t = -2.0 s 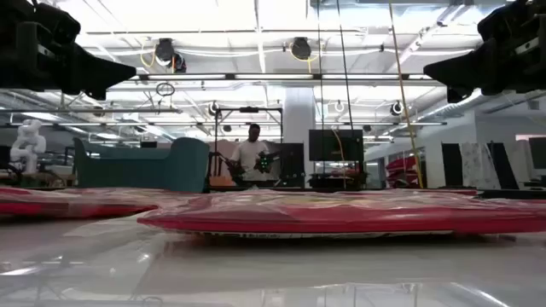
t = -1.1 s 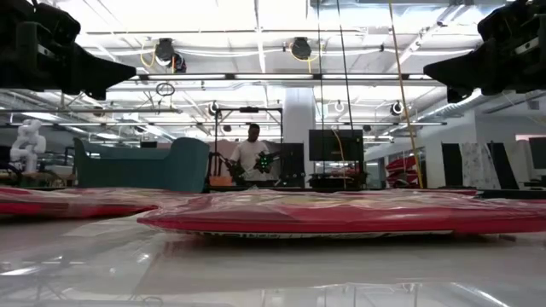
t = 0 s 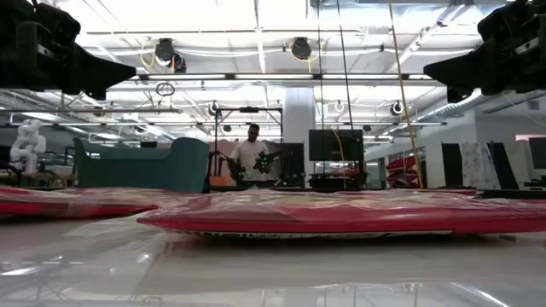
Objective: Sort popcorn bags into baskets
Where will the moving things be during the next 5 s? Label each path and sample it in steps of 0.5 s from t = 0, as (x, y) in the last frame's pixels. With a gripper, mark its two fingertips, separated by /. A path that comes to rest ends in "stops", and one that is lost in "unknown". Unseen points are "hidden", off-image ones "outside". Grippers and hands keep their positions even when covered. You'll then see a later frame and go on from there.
red popcorn bag: (394, 194) (394, 194) (394, 194) (394, 194) (394, 194) (394, 194) (394, 194) (394, 194) (394, 194) (393, 193) (381, 185)
robot's left gripper: (135, 71)/(135, 71) (135, 71)/(135, 71) (135, 71)/(135, 71) (135, 71)/(135, 71) (135, 71)/(134, 71) (135, 71)/(135, 71) (135, 71)/(135, 71) (135, 71)/(135, 71) (135, 71)/(135, 71) (134, 56)/(134, 55) (150, 49)/(150, 48)
robot's right gripper: (428, 82)/(428, 82) (428, 82)/(428, 82) (428, 82)/(428, 82) (428, 79)/(428, 79) (418, 10)/(418, 10) (376, 29)/(376, 29) (399, 119)/(398, 119) (431, 176)/(422, 169) (421, 197)/(414, 187) (424, 203)/(424, 202) (382, 162)/(382, 162)

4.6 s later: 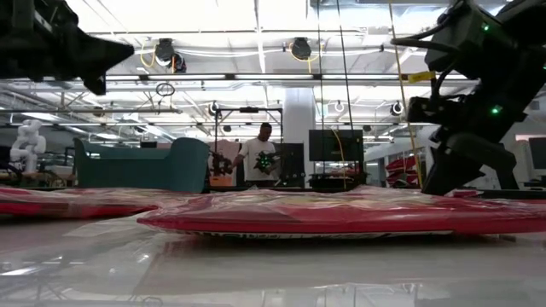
red popcorn bag: (392, 193) (378, 184) (363, 174) (350, 165) (339, 156) (305, 131) (236, 91) (183, 86) (152, 122) (155, 148) (150, 154)
robot's left gripper: (133, 48)/(132, 47) (160, 50)/(159, 47) (235, 72)/(231, 67) (305, 125)/(301, 137) (327, 153)/(325, 165) (294, 126)/(294, 129) (229, 77)/(228, 79) (172, 80)/(172, 82) (151, 120)/(150, 122) (160, 139)/(157, 143) (153, 143)/(151, 147)
robot's right gripper: (422, 202)/(422, 202) (376, 153)/(376, 153) (370, 144)/(370, 144) (370, 143)/(370, 143) (352, 123)/(352, 123) (337, 84)/(338, 85) (346, 78)/(350, 81) (369, 102)/(372, 107) (373, 106)/(376, 111) stops

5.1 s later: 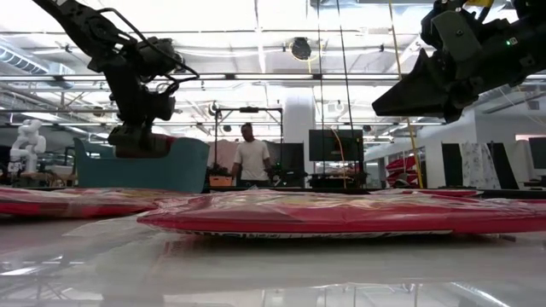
red popcorn bag: (437, 194) (437, 194) (437, 194) (437, 194) (437, 194) (437, 194) (437, 194) (437, 194) (437, 194) (437, 194) (386, 178)
robot's left gripper: (152, 143)/(150, 148) (155, 139)/(152, 150) (168, 117)/(170, 118) (197, 80)/(197, 80) (218, 65)/(217, 64) (229, 77)/(229, 76) (238, 85)/(237, 85) (245, 86)/(244, 85) stops
robot's right gripper: (373, 106)/(376, 111) (373, 106)/(376, 110) (373, 106)/(376, 111) (357, 92)/(360, 97) (364, 92)/(367, 95) (413, 133)/(418, 132) (419, 169)/(417, 157) (414, 187)/(410, 172) (410, 195)/(405, 182) (399, 192)/(399, 192) (355, 159)/(355, 159)

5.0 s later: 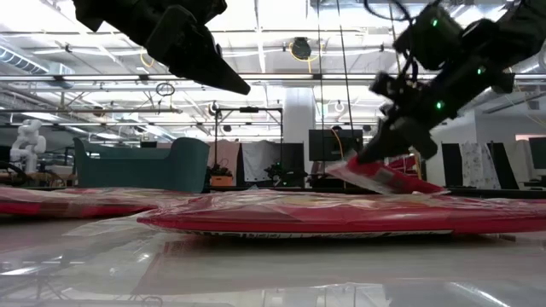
red popcorn bag: (386, 178) (370, 162) (355, 145) (333, 130) (310, 116) (235, 84) (188, 91) (150, 112) (127, 142) hidden hidden
robot's left gripper: (248, 89)/(246, 87) (256, 100)/(253, 102) (281, 115)/(283, 127) (296, 102)/(292, 109) (276, 107)/(275, 108) (207, 67)/(207, 68) (174, 53)/(174, 53) (138, 96)/(138, 97) (132, 127)/(135, 129) (150, 132)/(160, 138) (189, 75)/(195, 74)
robot's right gripper: (355, 159)/(355, 159) (335, 116)/(335, 116) (332, 90)/(332, 90) (325, 65)/(325, 65) (323, 60)/(323, 61) (338, 65)/(346, 67) (339, 68)/(346, 72) (343, 64)/(349, 69) (342, 64)/(348, 69) (344, 62)/(349, 68) (350, 79)/(355, 86)

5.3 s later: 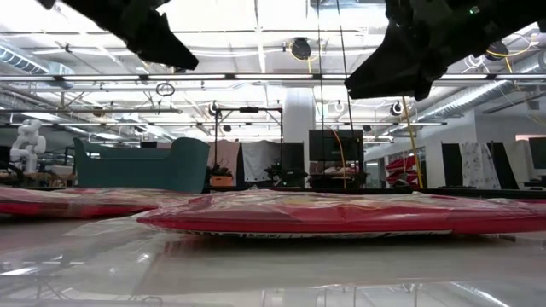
red popcorn bag: (275, 197) (275, 197) (274, 197) (268, 194) (254, 182) (250, 168) (250, 161) (237, 139) (210, 94) (180, 83) (161, 103)
robot's left gripper: (196, 66)/(198, 62) (198, 78)/(198, 73) (197, 79)/(197, 74) (197, 80)/(197, 75) (199, 91)/(199, 84) (215, 127)/(217, 122) (220, 149)/(215, 145) (213, 125)/(212, 124) (185, 74)/(185, 74) (157, 61)/(157, 61) (142, 79)/(142, 80)
robot's right gripper: (346, 85)/(350, 94) (342, 161)/(348, 167) (335, 207)/(346, 206) (333, 210)/(335, 210) (314, 165)/(314, 165) (304, 132)/(304, 132) (299, 119)/(299, 119) (304, 105)/(305, 104) (307, 100)/(313, 101) (296, 95)/(299, 101) (300, 88)/(302, 96)

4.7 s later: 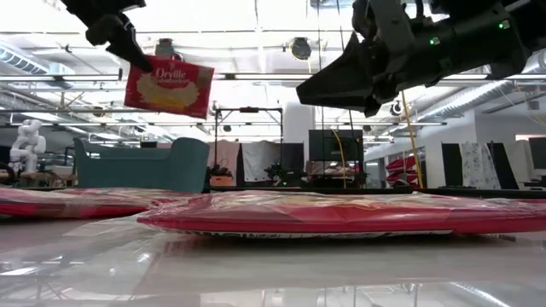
red popcorn bag: (169, 86) (155, 114) (144, 139) (137, 154) (134, 163) (133, 170) hidden hidden hidden hidden hidden
robot's left gripper: (151, 69)/(151, 69) (137, 95)/(137, 95) (136, 123)/(136, 124) (127, 134)/(128, 137) (122, 126)/(127, 134) (125, 135)/(128, 138) (141, 150)/(144, 153) (133, 175)/(141, 181) (146, 178)/(146, 178) (159, 147)/(159, 147) (148, 168)/(157, 175)

